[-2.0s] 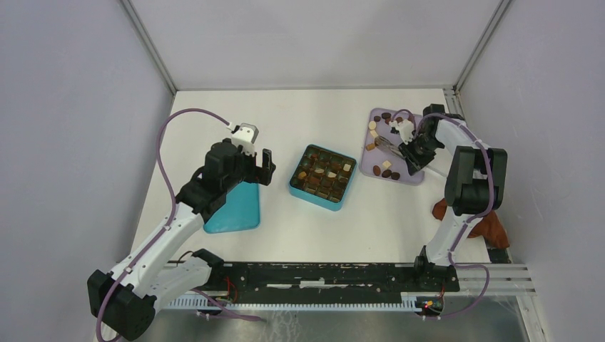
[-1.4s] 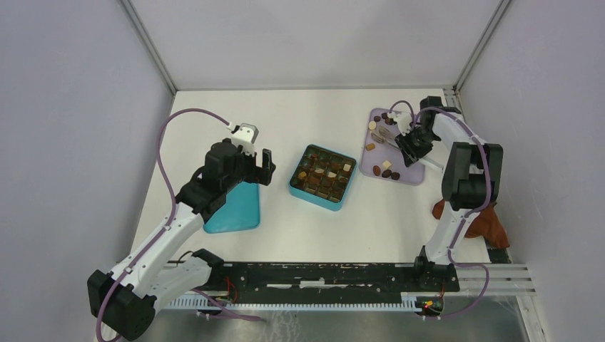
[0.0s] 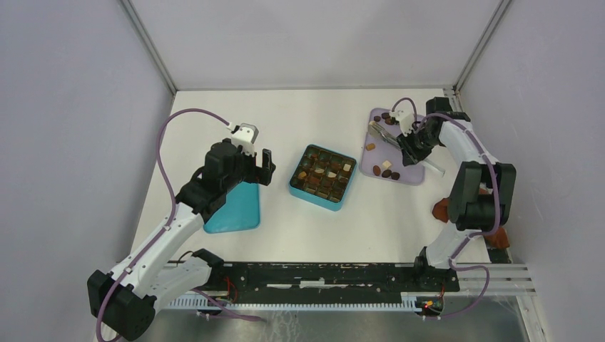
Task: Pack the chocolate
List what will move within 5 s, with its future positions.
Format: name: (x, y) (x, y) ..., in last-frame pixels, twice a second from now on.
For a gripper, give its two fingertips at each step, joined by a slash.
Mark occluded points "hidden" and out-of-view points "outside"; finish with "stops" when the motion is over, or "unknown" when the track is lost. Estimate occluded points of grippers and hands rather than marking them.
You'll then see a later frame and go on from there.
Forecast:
metal tongs with white handle: (406, 148) (374, 164) (353, 180) (351, 187) (351, 188) (356, 184) (385, 160) (413, 150) (411, 148) (404, 143) (403, 142)
cream rectangular chocolate: (374, 128) (337, 149) (312, 174) (311, 182) (310, 186) stops
robot's right gripper: (404, 163)/(408, 160) (371, 182)/(372, 177) (356, 198)/(357, 192) (357, 201)/(358, 195) (356, 202)/(358, 195) (356, 201)/(357, 194) (390, 170)/(394, 165) (422, 160)/(427, 156) (410, 165)/(415, 160) (404, 157)/(410, 153) (403, 157)/(409, 153)

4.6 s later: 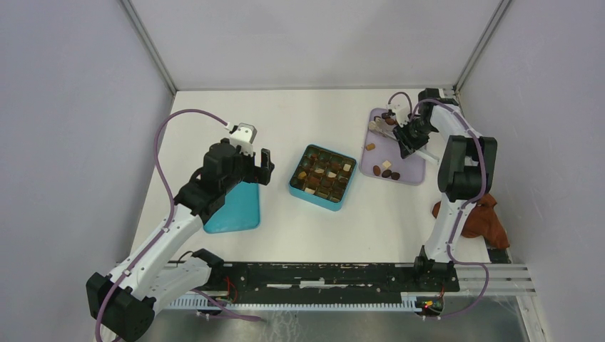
metal tongs with white handle: (404, 143) (403, 142) (403, 138) (402, 138) (403, 140) (397, 150) (390, 163) (383, 175) (370, 191) (365, 196) (366, 189)
cream oval chocolate: (372, 125) (372, 125) (373, 122) (373, 122) (373, 122) (365, 133) (354, 145) (344, 158) (328, 183) (323, 192) (322, 194)
robot's right gripper: (403, 156)/(409, 152) (403, 157)/(410, 153) (402, 152)/(408, 148) (401, 151)/(406, 148) (402, 154)/(407, 151) (406, 158)/(411, 155) (404, 165)/(408, 161) (384, 189)/(387, 183) (374, 207)/(375, 201) (371, 210)/(372, 203) (369, 210)/(371, 203)

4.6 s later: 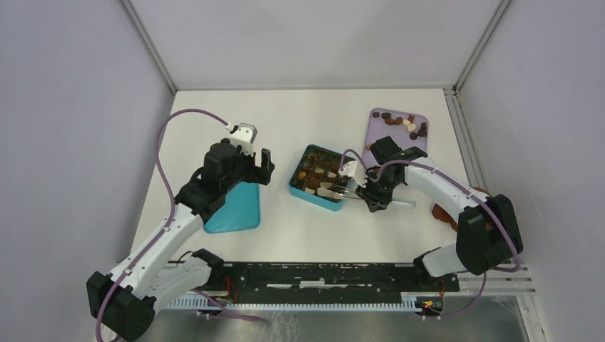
metal tongs with white handle: (365, 197) (366, 187) (367, 177) (385, 170) (408, 163) (409, 160) (405, 160) (402, 158) (406, 156) (408, 154) (395, 162)
caramel square chocolate: (371, 146) hidden hidden hidden (371, 146) (371, 146) (370, 146) (370, 146) (373, 142) (374, 137) (355, 147)
robot's left gripper: (248, 158)/(273, 165) (248, 158)/(273, 165) (248, 158)/(273, 165) (247, 157)/(272, 164) (248, 157)/(273, 165) (248, 157)/(273, 165) (249, 158)/(273, 165) (249, 158)/(273, 165) (249, 158)/(273, 165) (249, 158)/(274, 166) (264, 164)/(287, 170)
robot's right gripper: (370, 210)/(372, 204) (369, 209)/(371, 202) (366, 198)/(368, 190) (399, 172)/(404, 166) (412, 178)/(417, 172) (411, 175)/(417, 169) (406, 175)/(411, 168) (406, 173)/(410, 168) (407, 172)/(411, 167) (411, 168)/(416, 163) (397, 171)/(401, 165)

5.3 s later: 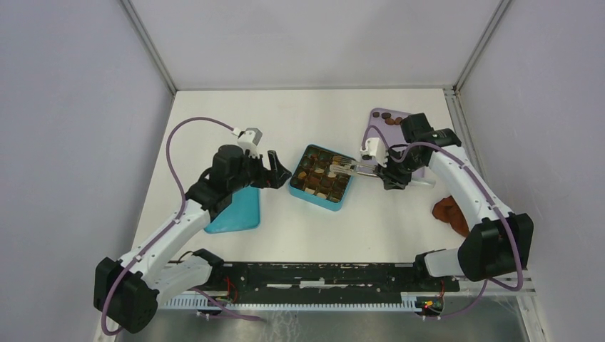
metal tongs with white handle: (380, 176) (379, 181) (377, 186) (375, 190) (371, 187) (372, 169) (371, 148) (359, 135) (345, 124) stops
caramel square chocolate: (336, 169) (335, 179) (334, 189) (334, 197) stops
robot's left gripper: (270, 171)/(291, 173) (270, 178)/(290, 179) (269, 178)/(289, 179) (269, 178)/(289, 179) (269, 176)/(289, 178) (273, 170)/(290, 170) (296, 159)/(305, 162) (324, 142)/(331, 144) (326, 126)/(330, 131) (318, 125)/(319, 131) (322, 120)/(323, 125)
robot's right gripper: (385, 187)/(386, 179) (383, 199)/(383, 191) (386, 201)/(386, 193) (385, 203)/(385, 192) (380, 201)/(380, 193) (375, 182)/(377, 175) (361, 168)/(363, 162) (344, 154)/(345, 151) (333, 149)/(331, 145) stops

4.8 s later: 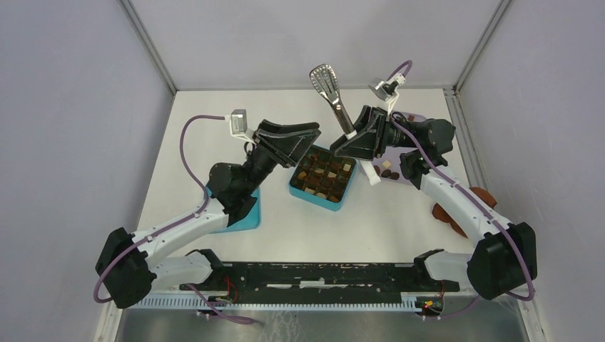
metal tongs with white handle: (344, 123) (344, 123) (342, 124) (341, 126) (288, 107) (242, 122) (234, 146) (229, 147) (225, 149) stops
robot's left gripper: (318, 123)/(319, 129) (329, 115)/(330, 122) (337, 112)/(338, 119) (345, 110)/(345, 110) (278, 83)/(278, 83) (229, 125)/(229, 125) (216, 149)/(216, 149) (204, 156)/(214, 141) (219, 162)/(236, 150) (262, 188)/(283, 185) (264, 195)/(273, 195)
robot's right gripper: (334, 151)/(330, 146) (334, 152)/(331, 147) (333, 153)/(330, 148) (330, 154)/(326, 149) (347, 148)/(346, 130) (357, 173)/(363, 155) (357, 180)/(362, 161) (357, 183)/(362, 164) (359, 191)/(364, 166) stops

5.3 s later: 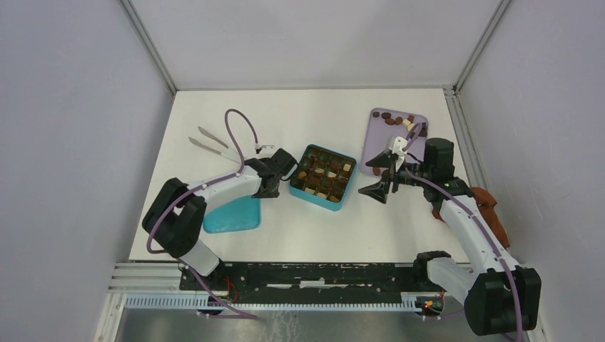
cream rectangular chocolate: (310, 191) (310, 191) (310, 191) (310, 191) (310, 191) (309, 190) (305, 192) (298, 196) stops
cream oval chocolate: (321, 196) (321, 196) (321, 196) (321, 196) (321, 196) (320, 195) (316, 197) stops
caramel square chocolate: (334, 199) (334, 199) (334, 199) (334, 199) (334, 199) (333, 199) (329, 201) (323, 207) (322, 207) (327, 201) (325, 203)
robot's left gripper: (257, 194)/(267, 193) (255, 194)/(261, 193) (259, 191)/(273, 190) (285, 163)/(302, 164) (296, 155)/(306, 156) (300, 162)/(306, 163) (294, 164)/(294, 164) (285, 163)/(285, 163) (286, 165)/(286, 165) (293, 157)/(293, 157) (292, 168)/(292, 168)

